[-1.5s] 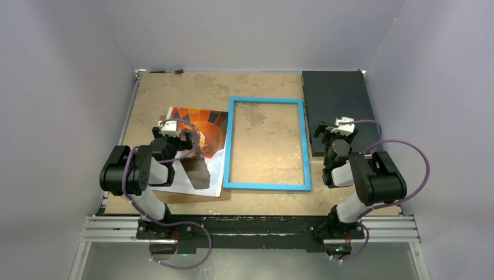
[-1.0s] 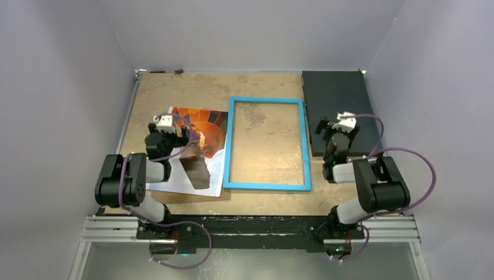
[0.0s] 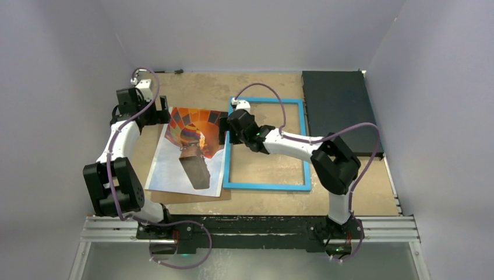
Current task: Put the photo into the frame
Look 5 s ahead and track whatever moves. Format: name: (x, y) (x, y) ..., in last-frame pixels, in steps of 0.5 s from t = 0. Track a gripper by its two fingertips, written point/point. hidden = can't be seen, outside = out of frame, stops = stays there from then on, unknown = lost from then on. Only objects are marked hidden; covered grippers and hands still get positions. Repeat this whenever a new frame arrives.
blue wooden picture frame: (267, 144) (265, 141) (262, 139) (259, 128) (276, 105) (286, 100) (280, 108) (266, 109) (230, 110) (231, 115) (237, 115)
hot-air balloon photo: (190, 151) (190, 151) (190, 151) (190, 151) (190, 150) (190, 150) (185, 151) (164, 153) stops
brown backing board: (191, 158) (191, 158) (191, 158) (191, 158) (191, 158) (191, 158) (186, 158) (163, 160) stops
robot's left gripper: (148, 118)/(170, 116) (150, 125)/(170, 124) (151, 128)/(171, 128) (166, 128)/(185, 132) (201, 125)/(218, 135) (226, 135)/(238, 149) (214, 133)/(225, 147) (190, 134)/(206, 148) (179, 114)/(201, 122) (185, 123)/(206, 129) (202, 128)/(222, 137)
robot's right gripper: (221, 136)/(242, 134) (218, 146)/(235, 144) (224, 146)/(229, 145) (221, 131)/(226, 131) (246, 90)/(250, 91) (259, 82)/(263, 84) (255, 90)/(259, 92) (242, 94)/(246, 96) (214, 90)/(217, 92) (223, 93)/(224, 96) (249, 90)/(249, 94)

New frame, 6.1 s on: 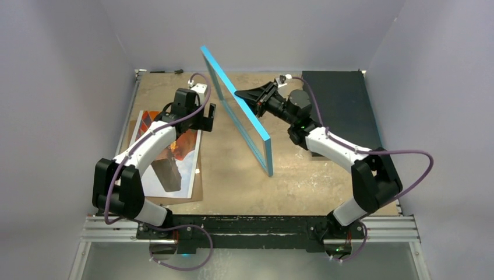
blue wooden picture frame: (239, 114) (222, 110) (225, 113) (225, 113) (225, 110) (227, 107) (234, 107) (249, 115) (249, 123) (248, 131) (247, 138)
robot's left gripper: (190, 119)/(211, 124) (191, 117)/(212, 121) (191, 102)/(213, 105) (192, 94)/(214, 97) (194, 90)/(216, 93) (196, 90)/(217, 93) (198, 91)/(220, 94) (189, 94)/(211, 97) (176, 98)/(199, 100) (171, 104)/(194, 107) (172, 111)/(194, 116)
robot's right gripper: (236, 93)/(236, 96) (220, 85)/(219, 89) (222, 90)/(222, 94) (225, 86)/(226, 94) (212, 74)/(221, 84) (219, 81)/(231, 86) (232, 86)/(238, 88) (264, 100)/(268, 101) (268, 117)/(272, 118) (279, 130)/(284, 131) (287, 138)/(292, 138)

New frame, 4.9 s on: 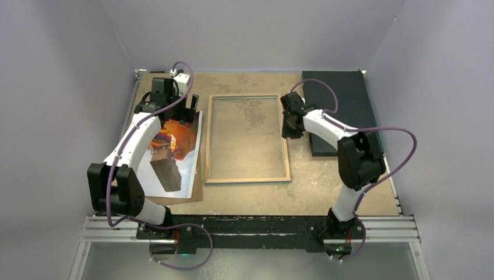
blue wooden picture frame: (247, 138) (247, 138) (248, 138) (255, 138) stops
robot's left gripper: (172, 111)/(194, 116) (174, 120)/(195, 126) (194, 133)/(208, 139) (202, 138)/(214, 143) (184, 107)/(203, 114) (104, 130)/(129, 132) (106, 156)/(121, 158) (111, 161)/(120, 162) (115, 161)/(123, 162) (122, 161)/(126, 161) (126, 161)/(129, 161)
robot's right gripper: (286, 137)/(291, 137) (277, 133)/(282, 133) (277, 148)/(281, 149) (287, 150)/(291, 151) (247, 129)/(264, 131) (192, 142)/(212, 138) (192, 150)/(211, 146) (194, 156)/(213, 153) (190, 160)/(209, 157) (186, 164)/(204, 162) (185, 168)/(203, 167)

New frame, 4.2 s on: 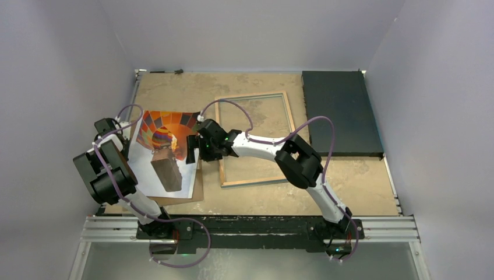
brown backing board: (163, 160) (164, 160) (164, 161) (164, 161) (164, 161) (166, 160) (167, 159) (168, 159) (172, 159) stops
robot's left gripper: (118, 162)/(123, 162) (124, 161)/(128, 161) (126, 161)/(129, 162) (127, 161)/(129, 162) (129, 161)/(130, 162) (132, 159)/(133, 159) (133, 158)/(134, 159) (134, 158)/(134, 159) (135, 158)/(136, 158) stops
robot's right gripper: (188, 162)/(207, 160) (185, 166)/(203, 165) (185, 168)/(202, 168) (185, 165)/(202, 167) (185, 162)/(201, 165) (187, 163)/(203, 166) (188, 168)/(202, 171) (181, 161)/(194, 165) (178, 163)/(188, 166) (187, 158)/(191, 160) (199, 157)/(199, 157)

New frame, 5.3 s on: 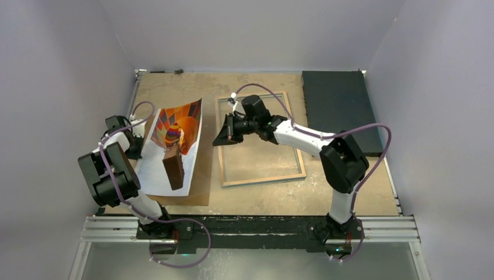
hot-air balloon photo: (171, 149) (177, 151) (181, 152) (181, 152) (181, 152) (175, 149) (171, 148) (170, 149) stops
clear glazing sheet: (189, 148) (213, 136) (236, 127) (251, 124) (258, 127) (256, 129) (256, 131) (258, 131) (259, 134) (257, 137) (255, 137)
robot's left gripper: (138, 158)/(139, 158) (142, 158)/(144, 158) (130, 142)/(140, 144) (193, 135)/(204, 142) (209, 150)/(218, 159) (206, 146)/(215, 156) (196, 145)/(206, 156) (216, 137)/(228, 146) (217, 144)/(221, 146) (214, 149)/(220, 152) (214, 150)/(217, 151)
robot's right gripper: (214, 144)/(214, 144) (246, 114)/(246, 114) (262, 102)/(262, 102) (278, 95)/(278, 95) (284, 98)/(284, 98) (283, 98)/(283, 98) (280, 103)/(280, 103) (283, 102)/(283, 102) (286, 101)/(286, 101) (282, 107)/(282, 107) (281, 109)/(281, 109)

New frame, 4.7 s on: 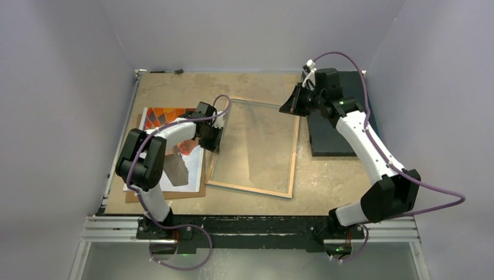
clear glazing sheet: (256, 137) (254, 138) (252, 138) (251, 142) (249, 144) (247, 145) (248, 148) stops
robot's left gripper: (215, 150)/(218, 151) (213, 150)/(217, 151) (215, 151)/(218, 152) (211, 156)/(215, 156) (201, 138)/(211, 140) (198, 144)/(202, 145) (198, 148)/(200, 149) (199, 150)/(201, 151) (200, 151)/(201, 151) (201, 151)/(203, 151) (204, 150)/(206, 151)
robot's right gripper: (282, 109)/(282, 109) (279, 109)/(279, 109) (276, 108)/(276, 108) (274, 111)/(274, 111) (270, 113)/(270, 113) (259, 119)/(259, 119) (264, 135)/(264, 135) (267, 136)/(267, 136) (270, 142)/(270, 142) (273, 145)/(273, 145) (274, 146)/(274, 146)

